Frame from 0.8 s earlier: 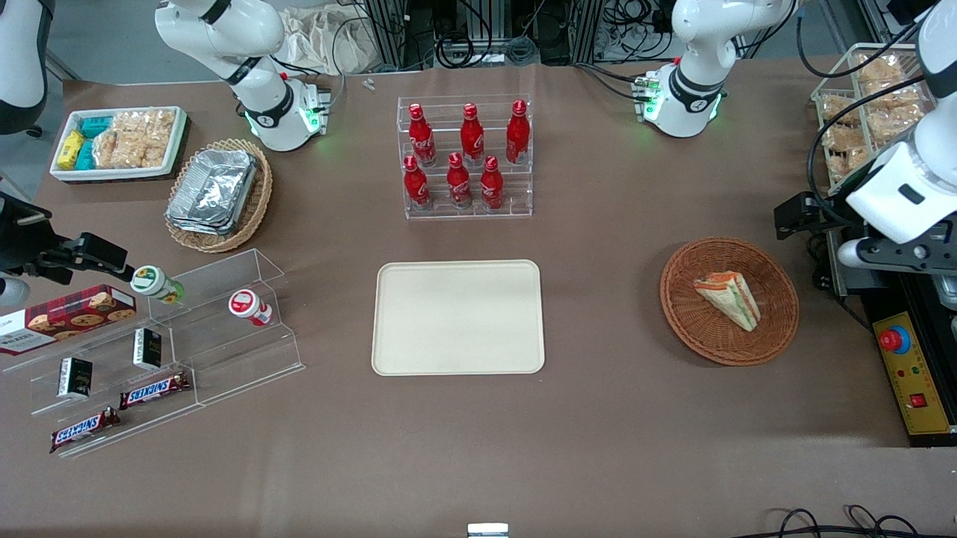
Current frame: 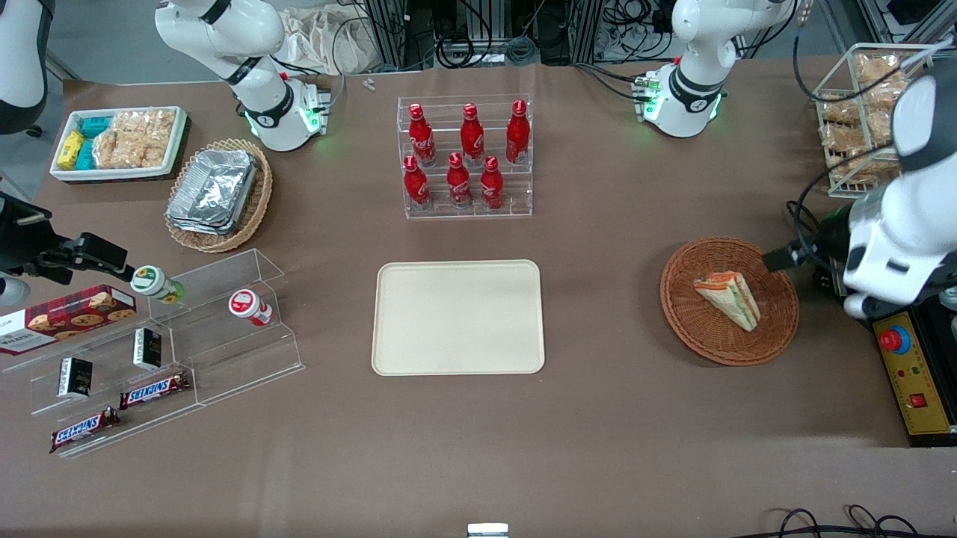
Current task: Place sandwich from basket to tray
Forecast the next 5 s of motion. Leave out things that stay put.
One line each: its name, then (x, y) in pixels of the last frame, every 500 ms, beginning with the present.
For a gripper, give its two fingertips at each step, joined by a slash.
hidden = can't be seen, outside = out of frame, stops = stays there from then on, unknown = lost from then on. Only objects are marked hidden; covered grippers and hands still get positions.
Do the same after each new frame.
wrapped triangular sandwich: (730, 297) (730, 297) (730, 297) (735, 294) (738, 282) (642, 287) (584, 295) (541, 304) (520, 308) stops
right gripper: (764, 256)/(769, 269) (736, 301)/(745, 316) (726, 300)/(739, 304) (724, 296)/(740, 289) (728, 281)/(744, 274) (629, 267)/(648, 268) (572, 280)/(592, 282) (531, 304)/(550, 305) (526, 309)/(545, 309) (553, 296)/(572, 298) (580, 284)/(600, 287)

